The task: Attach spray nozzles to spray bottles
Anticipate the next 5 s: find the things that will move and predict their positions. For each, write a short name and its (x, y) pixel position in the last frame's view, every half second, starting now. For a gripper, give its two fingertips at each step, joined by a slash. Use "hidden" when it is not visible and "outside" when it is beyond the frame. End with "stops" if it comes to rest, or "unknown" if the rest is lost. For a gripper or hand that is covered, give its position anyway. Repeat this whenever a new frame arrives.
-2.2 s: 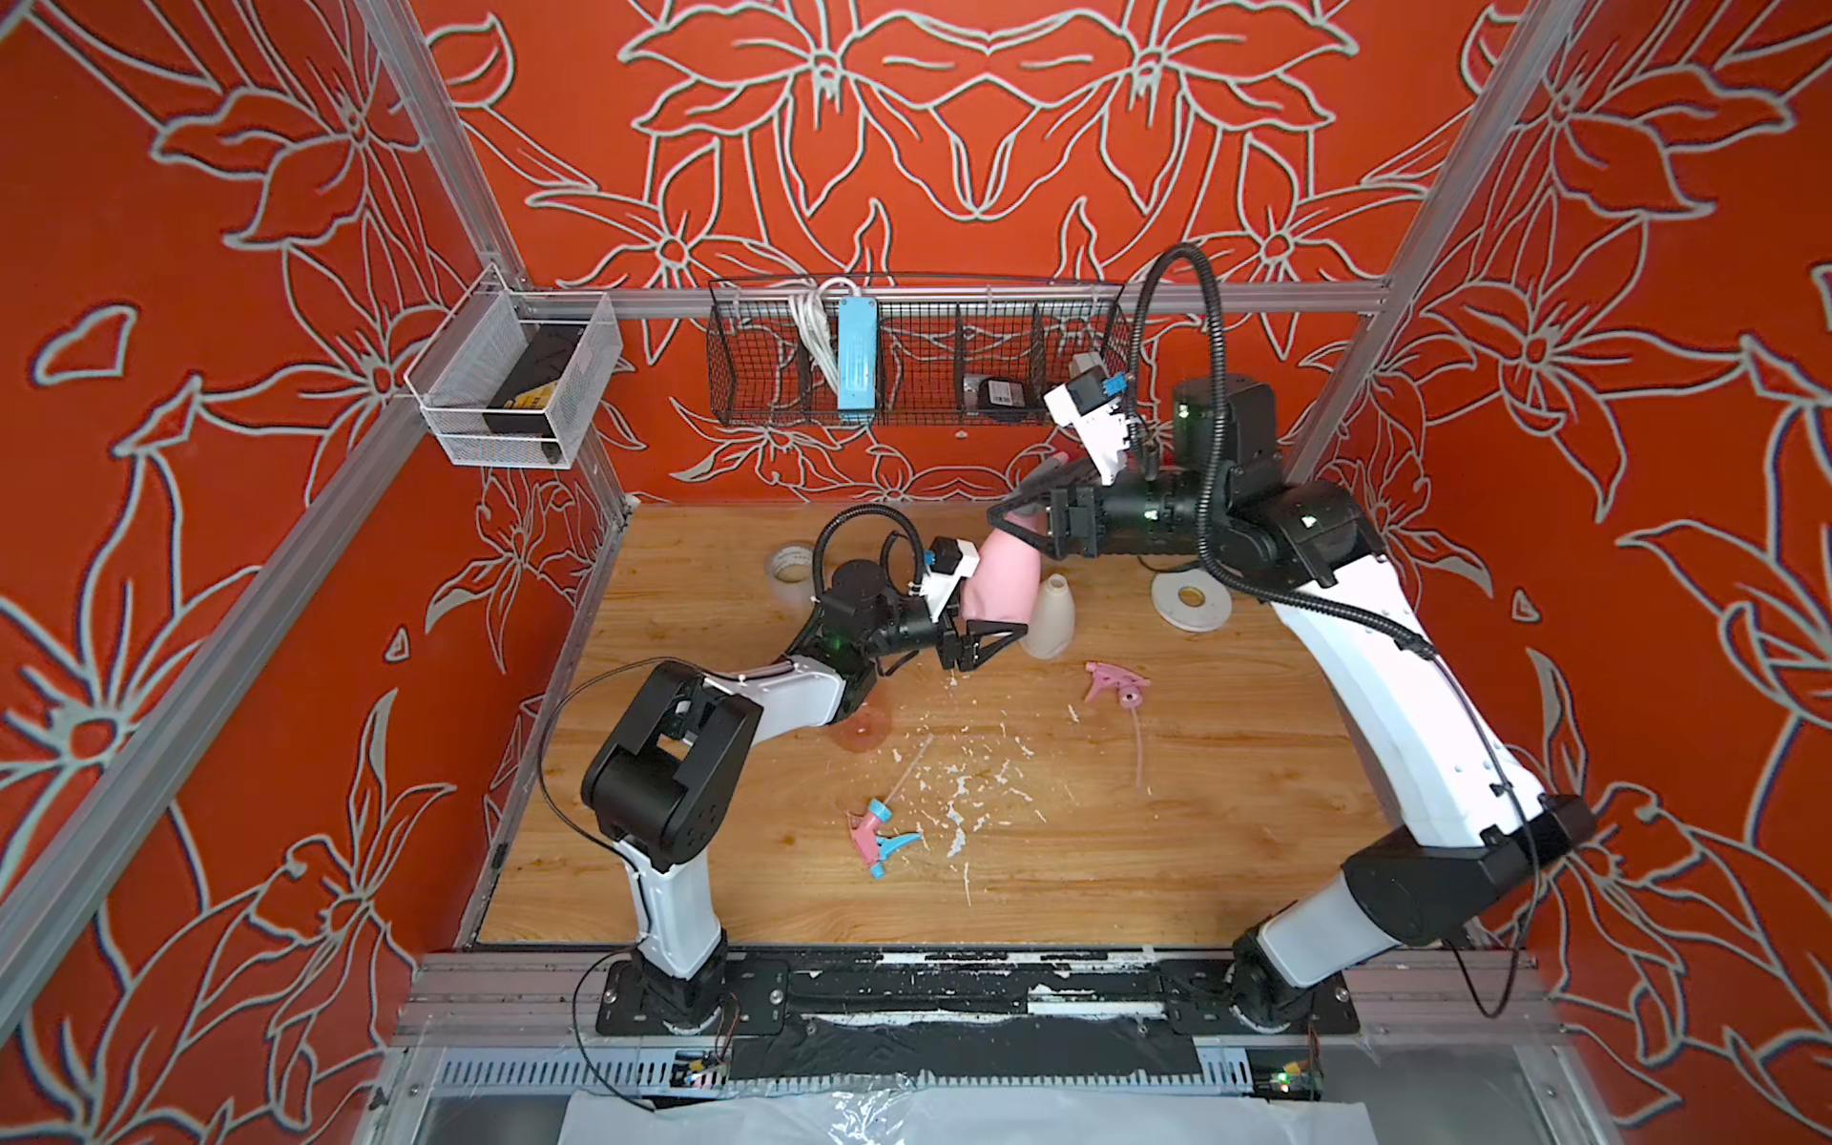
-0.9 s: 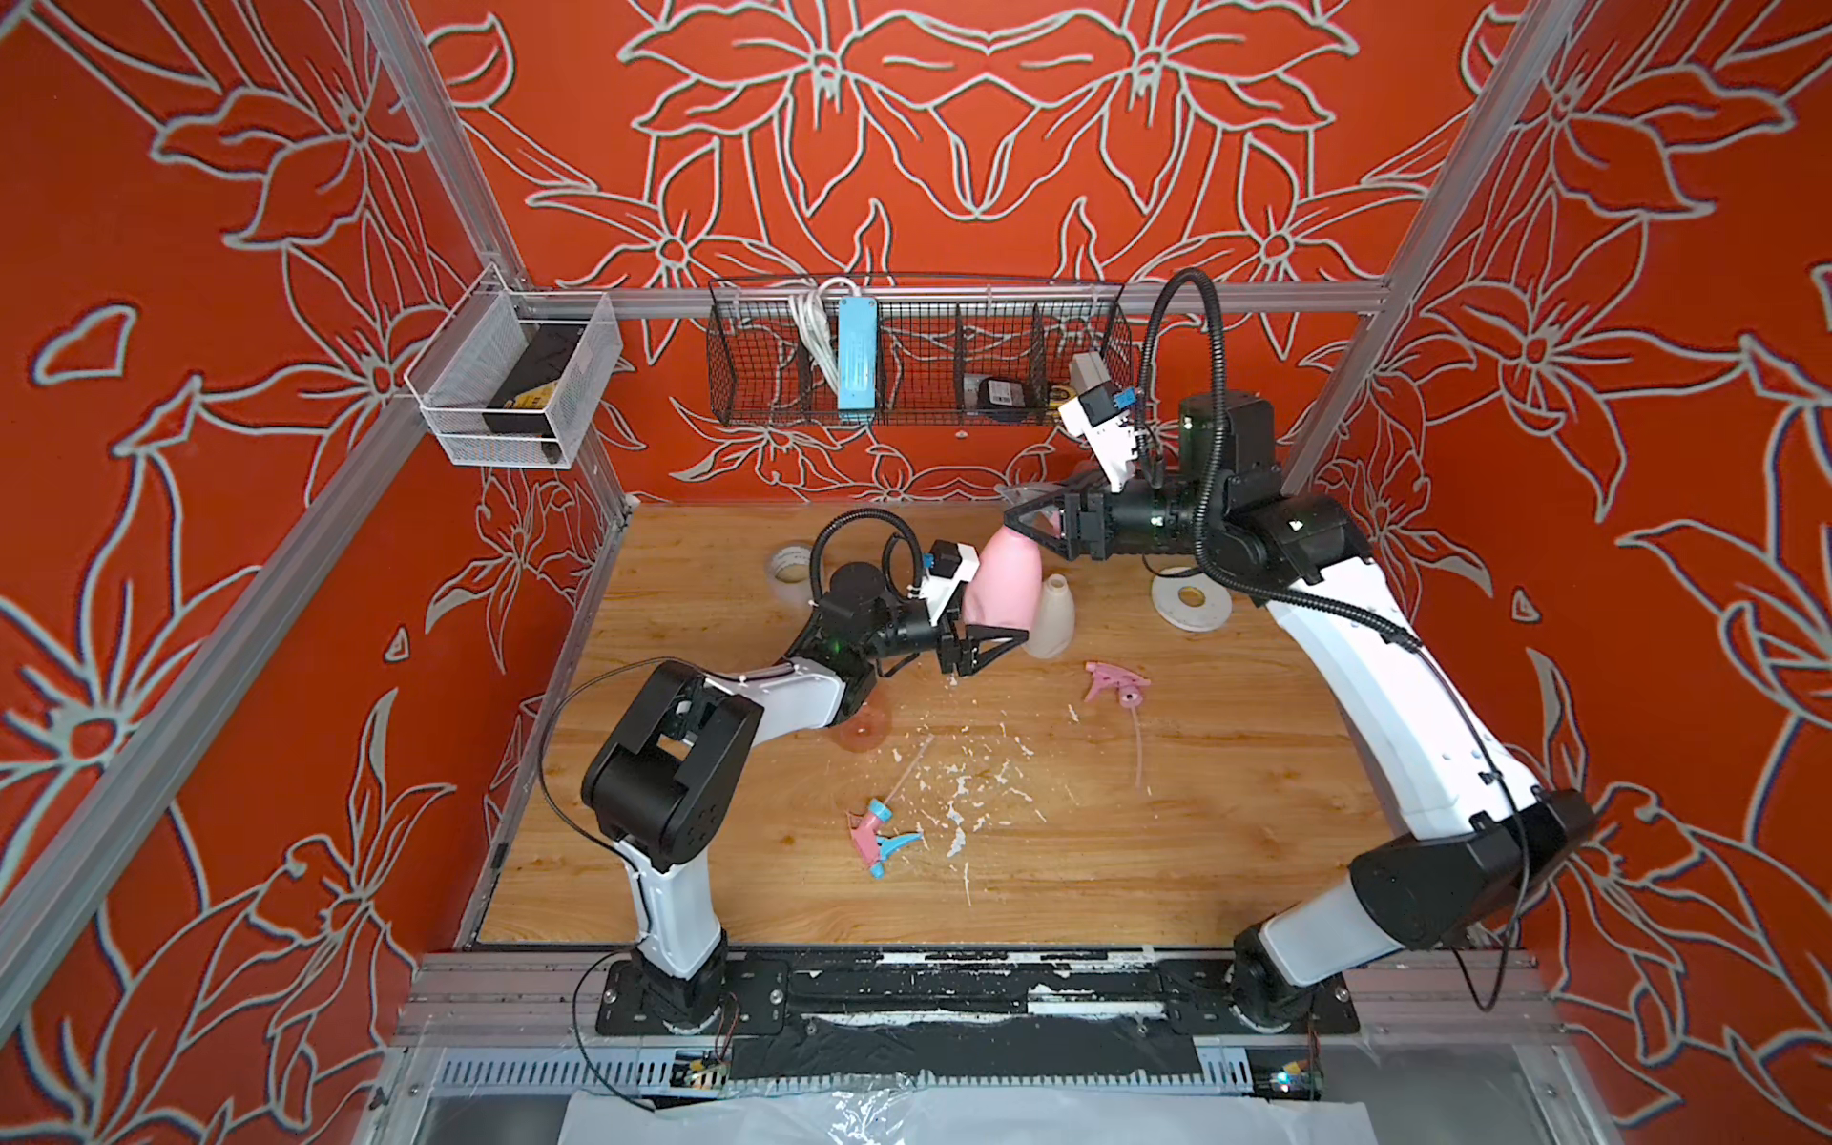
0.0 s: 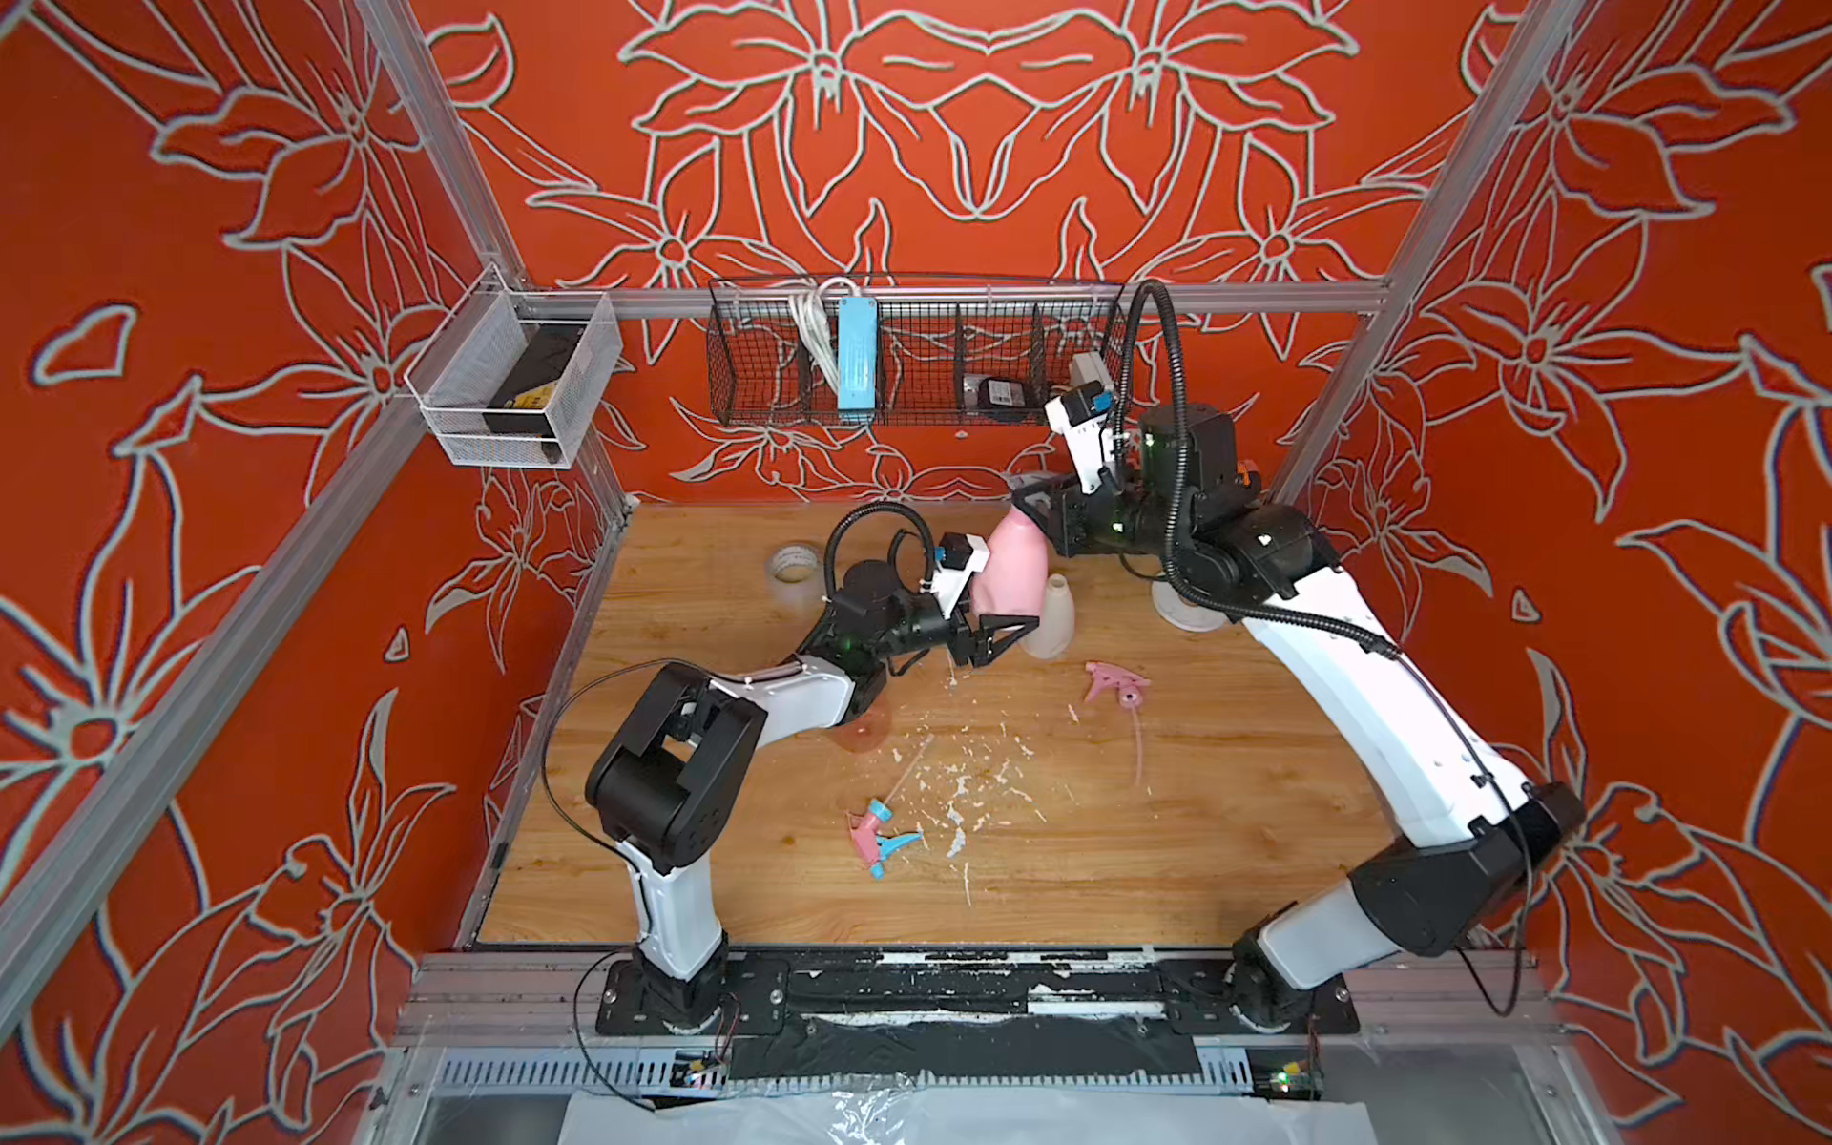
right gripper: (1011, 501)/(1028, 489) (1008, 507)/(1028, 489) (995, 534)/(1026, 513) (986, 536)/(1017, 513) (967, 532)/(1001, 510) (980, 522)/(1004, 501) (1003, 500)/(1013, 483) stops

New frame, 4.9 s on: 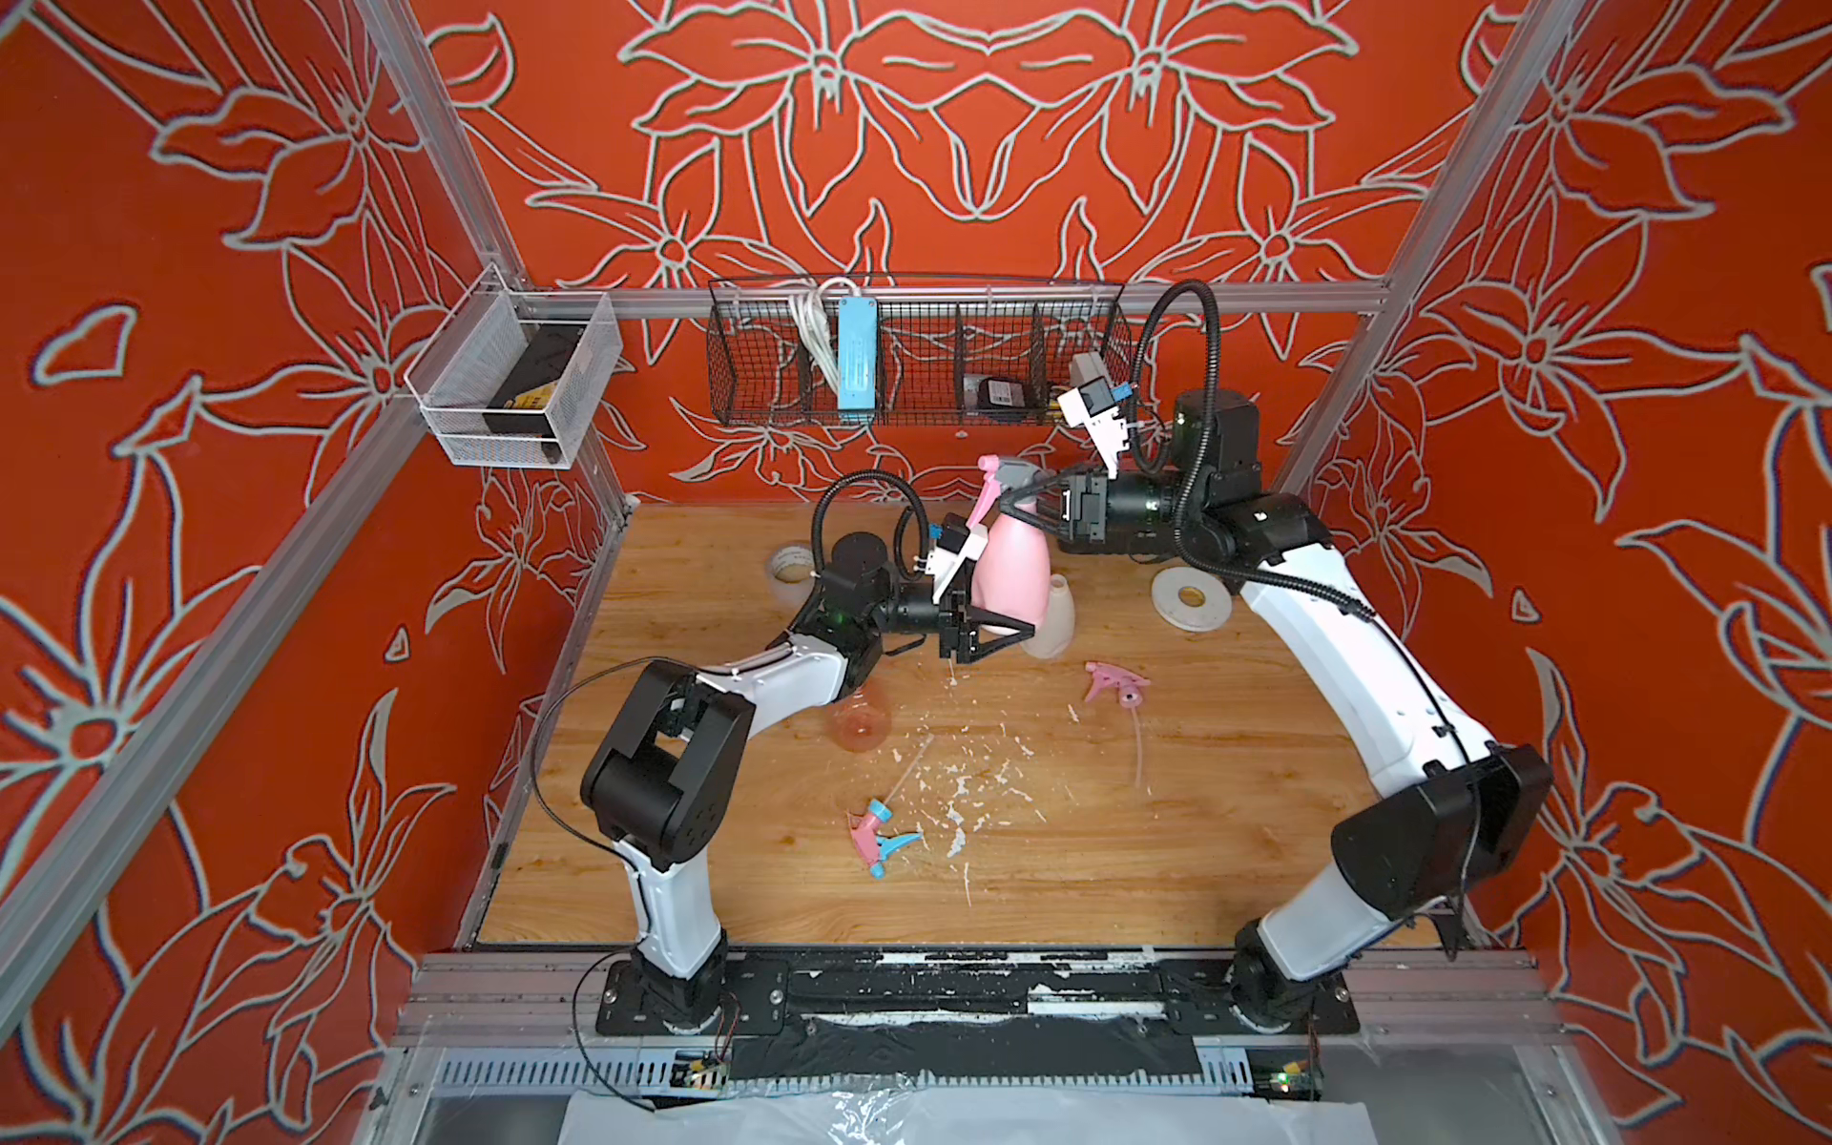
pink spray bottle: (1011, 570) (1014, 568) (1042, 566) (1090, 565) (1123, 567) (1124, 577) (1125, 586) stops
grey and pink spray nozzle: (1002, 481) (1004, 479) (1038, 475) (1100, 470) (1140, 473) (1136, 494) (1131, 514) (1127, 542) stops
left gripper: (1033, 630)/(1013, 601) (1039, 628)/(1017, 599) (1045, 622)/(1020, 600) (1052, 613)/(1021, 602) (1048, 606)/(1013, 603) (1021, 602)/(987, 601) (995, 599)/(961, 598) (990, 609)/(956, 609) (986, 604)/(955, 604) (978, 586)/(946, 586) (967, 581)/(936, 584)
right gripper: (999, 507)/(1013, 492) (1001, 505)/(1015, 491) (1034, 504)/(1051, 490) (1096, 504)/(1116, 491) (1135, 509)/(1158, 498) (1130, 524)/(1153, 515) (1125, 540)/(1148, 531) (1111, 571)/(1142, 564) (1109, 592)/(1140, 583) (1070, 568)/(1101, 562) (1027, 575)/(1059, 570)

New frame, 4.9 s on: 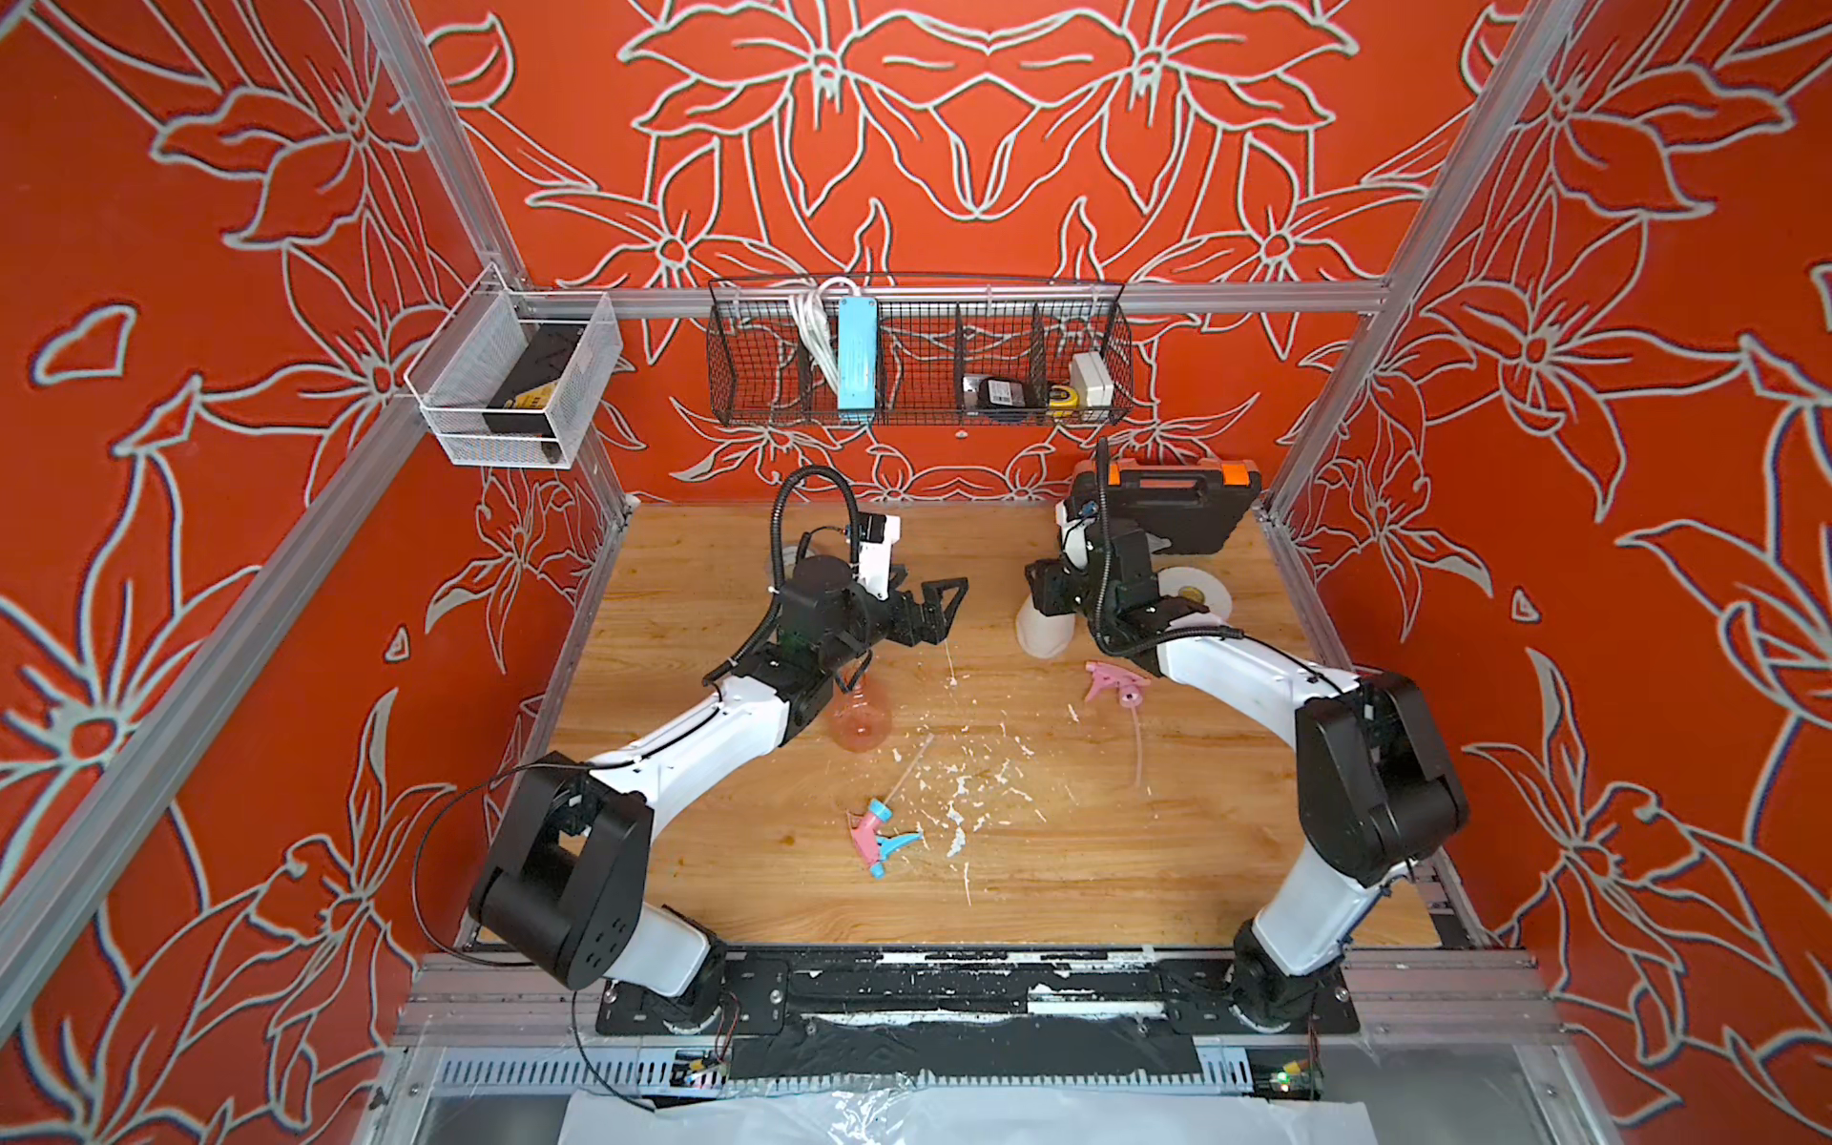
white spray bottle: (1048, 618) (1048, 618) (1038, 621) (1034, 621) (1056, 603) (1078, 585) (1071, 593) (1064, 598) (1061, 596) (1054, 593) (1045, 590)
left gripper: (967, 581)/(936, 584) (967, 581)/(936, 584) (965, 579)/(934, 582) (953, 576)/(919, 577) (993, 608)/(957, 604) (1040, 643)/(1003, 634) (1060, 650)/(1020, 639) (1073, 654)/(1030, 642) (1073, 649)/(1030, 631) (1067, 646)/(1026, 625) (1056, 644)/(1019, 621)
right gripper: (1028, 575)/(1059, 570) (1025, 575)/(1057, 572) (1032, 582)/(1054, 577) (1031, 584)/(1051, 578) (1059, 564)/(1078, 557) (1086, 545)/(1103, 536) (1079, 550)/(1096, 540) (1070, 552)/(1090, 541) (1068, 550)/(1089, 539) (1096, 543)/(1114, 527) (1142, 532)/(1156, 510)

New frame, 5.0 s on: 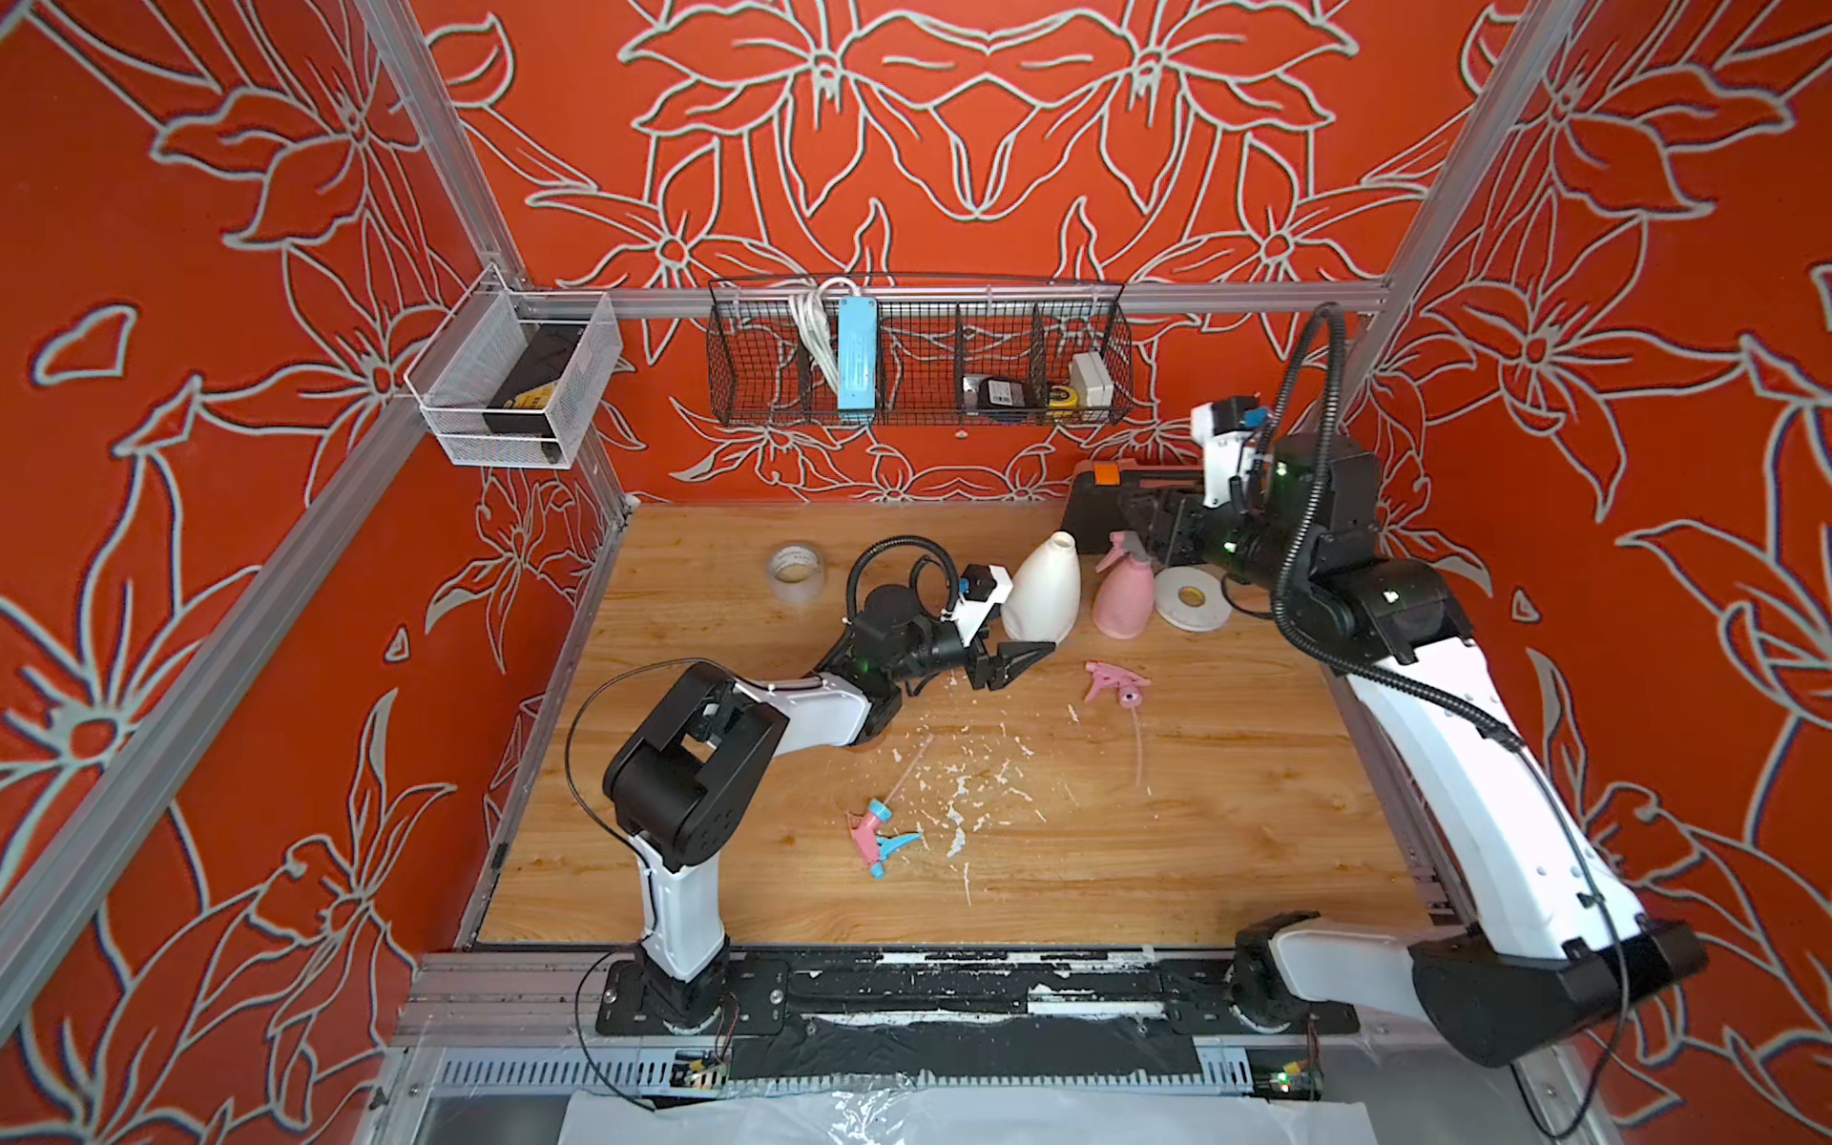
pink spray nozzle: (1116, 687) (1116, 687) (1116, 687) (1113, 684) (1102, 681) (1102, 681) (1122, 633) (1151, 469) (1062, 352) (1025, 355) (1027, 365)
right gripper: (1142, 532)/(1156, 510) (1119, 701)/(1136, 673) (1108, 690)/(1122, 664) (1111, 684)/(1122, 670) (1099, 684)/(1111, 670) (1102, 684)/(1111, 670) (1122, 641)/(1134, 627) (1154, 510)/(1168, 498) (1064, 378)/(1081, 367) (1022, 381)/(1039, 370) (1022, 391)/(1039, 380)

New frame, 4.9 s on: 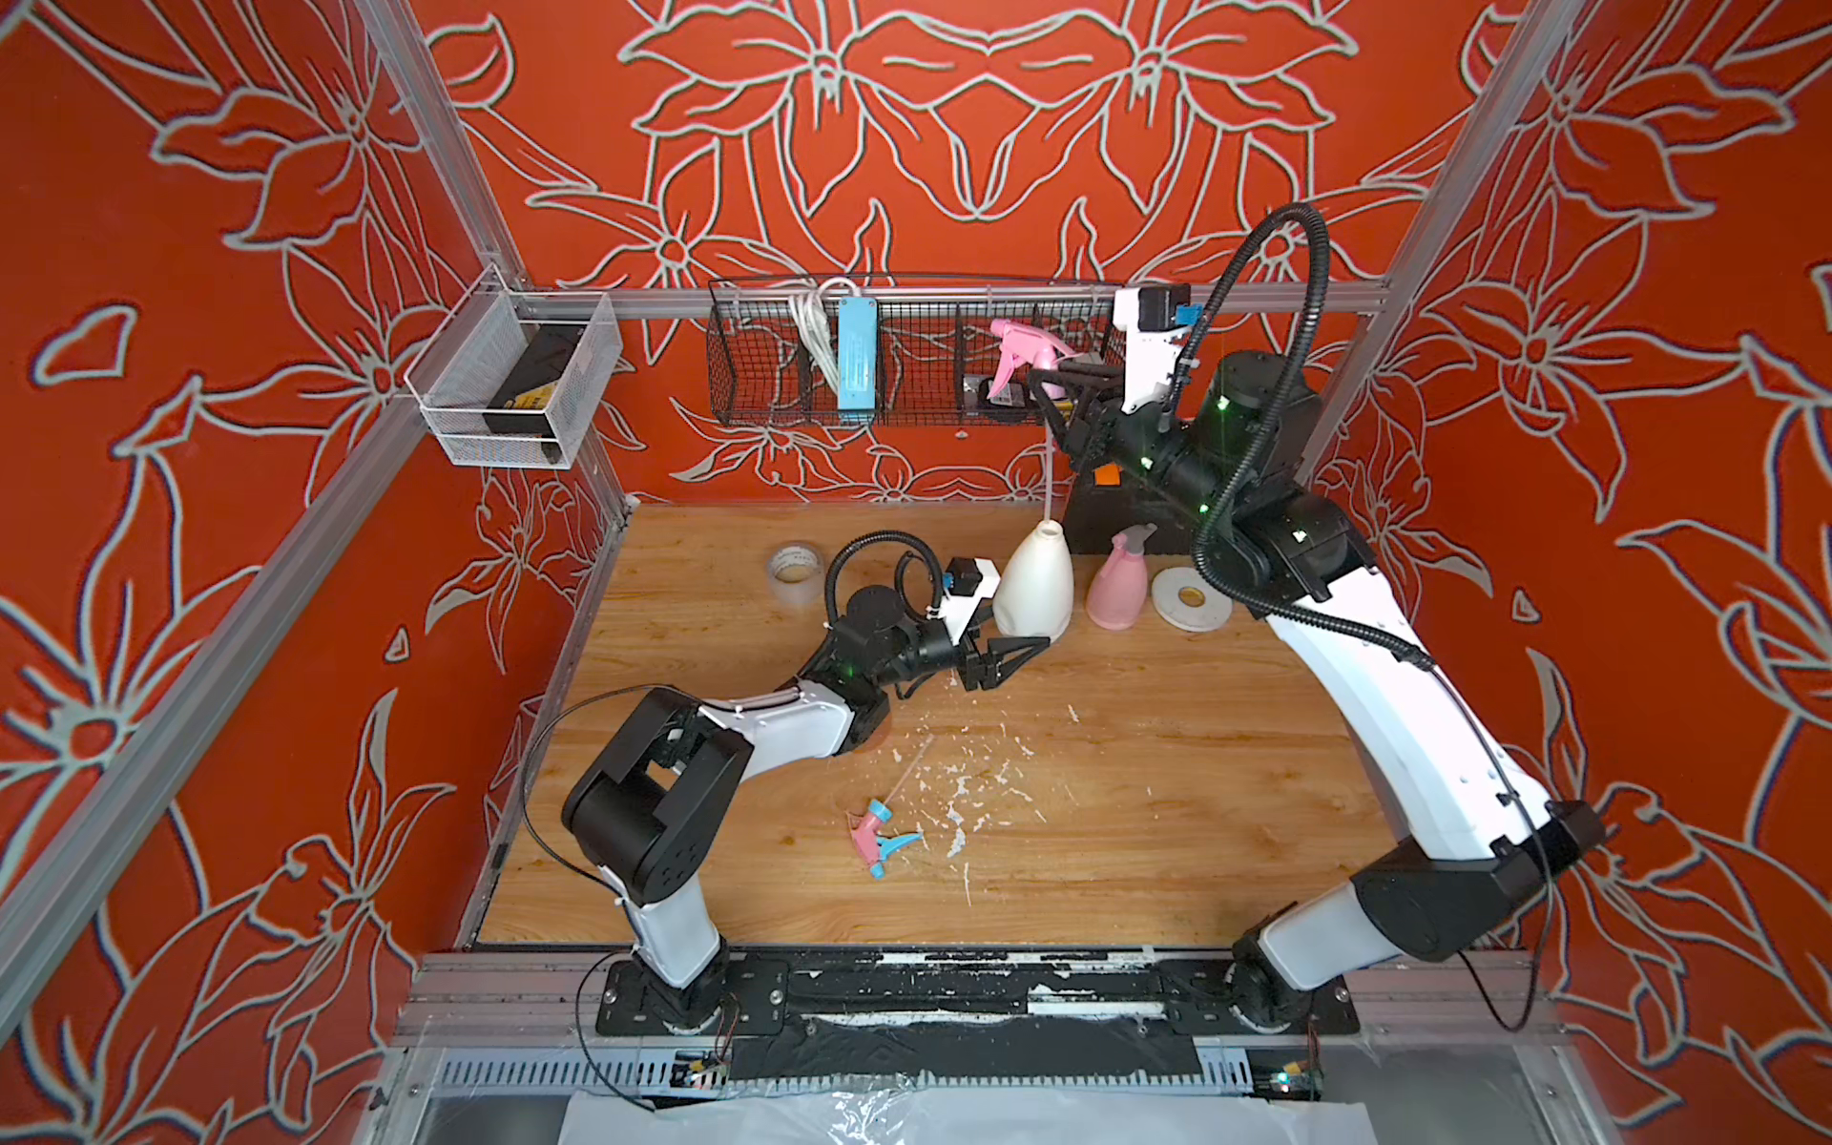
pink spray nozzle: (1028, 358) (1024, 412) (1023, 453) (1029, 456) (1033, 458) (1031, 460) (1030, 464) (1029, 467) (1033, 464) stops
right gripper: (1022, 384)/(1039, 372) (1022, 441)/(1039, 430) (1021, 483)/(1038, 471) (1015, 479)/(1034, 467) (1011, 475)/(1031, 464) (1013, 475)/(1033, 464) (1013, 483)/(1033, 472) (1012, 489)/(1033, 478) (1017, 491)/(1039, 479) stops

